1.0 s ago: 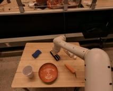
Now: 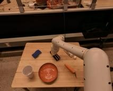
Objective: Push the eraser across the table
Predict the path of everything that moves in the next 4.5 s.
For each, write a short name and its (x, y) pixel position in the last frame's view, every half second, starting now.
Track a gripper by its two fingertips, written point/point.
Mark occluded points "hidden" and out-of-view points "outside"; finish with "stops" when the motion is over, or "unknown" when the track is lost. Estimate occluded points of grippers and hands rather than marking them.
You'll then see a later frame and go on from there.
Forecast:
black and white striped eraser: (55, 55) (55, 55) (55, 55) (55, 55) (55, 55) (54, 55) (51, 56) (50, 56) (48, 56) (46, 57)
robot's right gripper: (52, 54)/(52, 53) (52, 54)/(51, 53) (55, 53)/(55, 53) (60, 53)/(60, 53) (60, 54)/(60, 53) (58, 55)/(57, 54) (53, 55)/(53, 55) (52, 55)/(52, 54) (50, 55)/(50, 55) (48, 55)/(48, 55)

